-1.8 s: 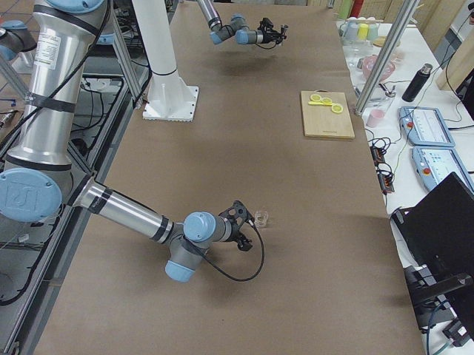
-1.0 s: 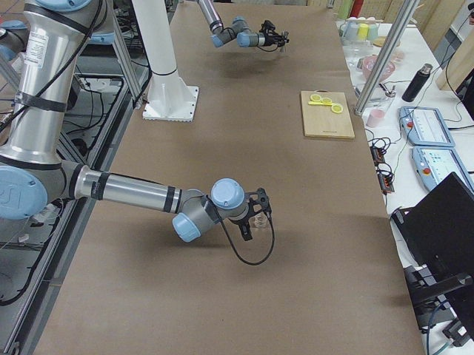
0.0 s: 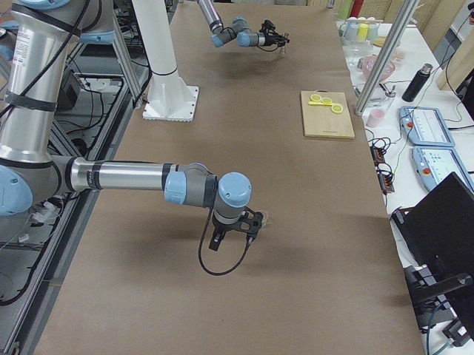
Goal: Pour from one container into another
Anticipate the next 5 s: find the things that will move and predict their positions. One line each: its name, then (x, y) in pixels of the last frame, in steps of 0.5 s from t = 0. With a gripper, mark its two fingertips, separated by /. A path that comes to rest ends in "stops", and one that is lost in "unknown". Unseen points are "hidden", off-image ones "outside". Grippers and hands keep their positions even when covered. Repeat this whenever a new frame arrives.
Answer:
robot's left gripper: (284, 38)/(288, 42) (284, 38)/(288, 42) (283, 38)/(288, 43) (281, 35)/(288, 42) (279, 30)/(286, 38) (275, 27)/(281, 36) (267, 34)/(271, 44) (265, 41)/(266, 51) (263, 46)/(261, 57) (265, 48)/(259, 59) (272, 43)/(263, 54)
robot's right gripper: (225, 221)/(216, 245) (224, 230)/(214, 254) (224, 233)/(221, 258) (226, 231)/(223, 257) (225, 232)/(222, 258) (226, 233)/(222, 258) (226, 231)/(222, 257) (224, 230)/(220, 256) stops

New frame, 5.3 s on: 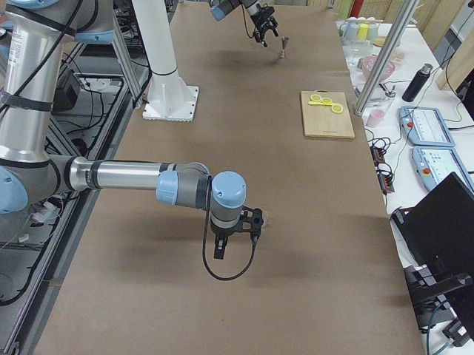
robot's left gripper: (276, 38)/(266, 48) (282, 25)/(271, 33) (285, 10)/(274, 17) (274, 7)/(265, 11) (265, 3)/(258, 6) outside/(258, 2) outside/(254, 3) outside outside outside outside

